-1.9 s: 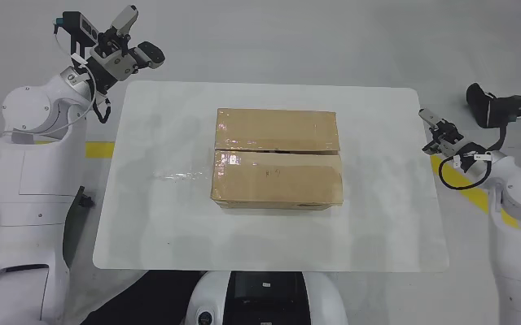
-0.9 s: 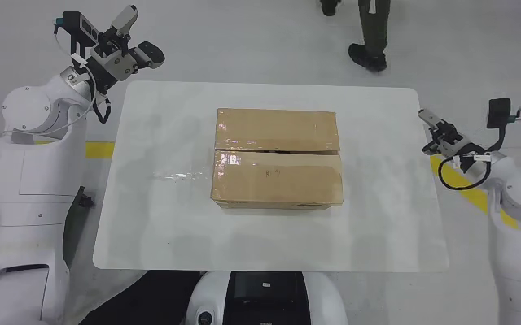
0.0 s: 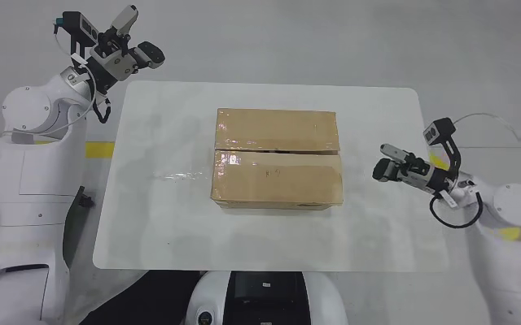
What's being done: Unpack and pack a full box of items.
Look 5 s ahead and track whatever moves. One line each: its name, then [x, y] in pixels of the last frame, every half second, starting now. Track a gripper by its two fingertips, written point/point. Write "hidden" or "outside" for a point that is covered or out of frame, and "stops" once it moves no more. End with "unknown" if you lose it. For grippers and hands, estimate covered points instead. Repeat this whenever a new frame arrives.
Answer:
brown cardboard box: [277, 159] [277, 159] [277, 159] [277, 159] [277, 159] [277, 159] [277, 161] [276, 171] stops
robot's right gripper: [384, 146]/[372, 165] [372, 148]/[354, 164] [362, 151]/[341, 166] [358, 156]/[337, 169] [364, 154]/[338, 168] [386, 162]/[342, 174] [388, 192]/[338, 194] [368, 226]/[326, 221] [344, 243]/[317, 238] [327, 242]/[314, 240] [322, 237]/[318, 237]

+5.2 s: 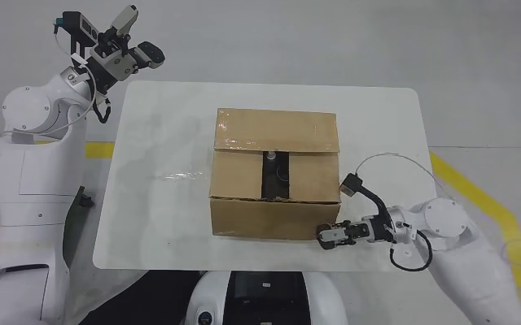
robot's left gripper: [160, 52]/[134, 8] [160, 52]/[134, 8] [160, 52]/[134, 8] [160, 52]/[134, 8] [160, 52]/[134, 8] [162, 52]/[135, 9] [200, 98]/[176, 66] [220, 141]/[206, 119] [235, 171]/[227, 150] [225, 177]/[225, 152] [224, 163]/[223, 133]
robot's right gripper: [322, 236]/[318, 237] [342, 223]/[325, 228] [395, 191]/[355, 198] [420, 160]/[386, 168] [422, 153]/[389, 164] stops

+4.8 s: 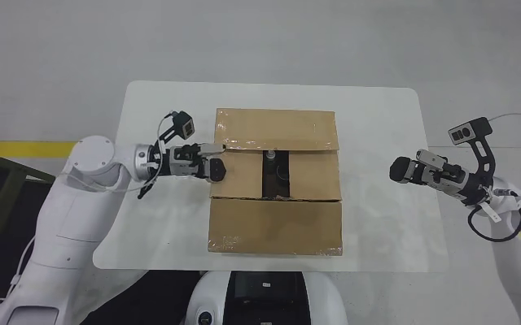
brown cardboard box: [276, 179] [276, 179] [276, 175] [276, 164] [276, 161] [276, 167] [277, 175] [278, 165] stops
robot's left gripper: [223, 173]/[224, 147] [227, 145]/[221, 112] [228, 112]/[213, 74] [225, 80]/[209, 34] [226, 70]/[219, 25] [225, 85]/[228, 45] [224, 104]/[231, 69] [205, 64]/[201, 22] [189, 69]/[171, 31] [171, 107]/[152, 81] [164, 111]/[145, 88]

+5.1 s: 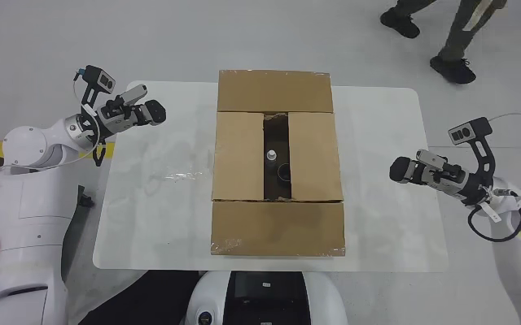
robot's left gripper: [164, 111]/[145, 88] [164, 111]/[145, 88] [164, 111]/[145, 88] [164, 111]/[145, 88] [164, 111]/[145, 88] [164, 111]/[145, 88] [164, 111]/[145, 88] [164, 111]/[145, 88] [163, 108]/[141, 85] [150, 94]/[116, 70] [157, 84]/[123, 59]
robot's right gripper: [422, 153]/[389, 164] [395, 142]/[361, 156] [313, 159]/[300, 175] [279, 162]/[276, 178] [261, 164]/[264, 177] [253, 170]/[256, 183] [262, 157]/[251, 174] [241, 164]/[230, 173] [202, 187]/[205, 186] [169, 220]/[185, 206] [162, 213]/[181, 199]

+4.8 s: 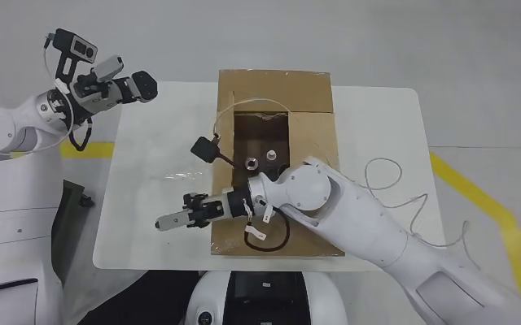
brown cardboard box: [278, 165] [278, 165] [278, 165] [278, 165] [278, 165] [278, 165] [275, 165] [272, 166] [264, 164] stops
robot's left gripper: [156, 85]/[120, 61] [158, 88]/[127, 63] [158, 88]/[126, 63] [158, 88]/[126, 63] [168, 104]/[136, 81] [166, 106]/[133, 83] [162, 103]/[129, 80] [158, 86]/[120, 59] [171, 89]/[132, 57] [175, 116]/[156, 90] [175, 142]/[169, 120]
robot's right gripper: [159, 225]/[179, 209] [174, 215]/[189, 200] [202, 193]/[213, 186] [203, 192]/[213, 186] [237, 167]/[251, 179] [258, 163]/[270, 178] [240, 156]/[245, 176] [199, 149]/[208, 162] [144, 157]/[169, 164] [138, 161]/[165, 168] [183, 151]/[205, 160]

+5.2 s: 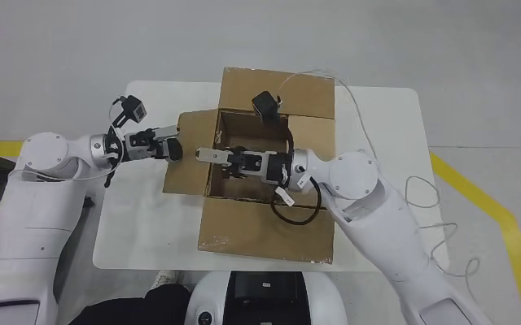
robot's left gripper: [181, 150]/[178, 129] [191, 171]/[191, 152] [203, 180]/[204, 163] [200, 167]/[197, 150] [220, 134]/[217, 113] [256, 125]/[267, 109] [274, 124]/[293, 112] [275, 128]/[300, 122] [289, 126]/[316, 124] [295, 131]/[321, 124] [317, 122]/[339, 104]
robot's right gripper: [199, 153]/[218, 162] [218, 155]/[234, 164] [235, 153]/[249, 163] [263, 152]/[273, 163] [278, 170]/[280, 180] [289, 197]/[284, 203] [296, 202]/[290, 208] [308, 214]/[296, 215] [303, 221]/[290, 222] [297, 222]/[286, 223] [291, 226]/[283, 225]

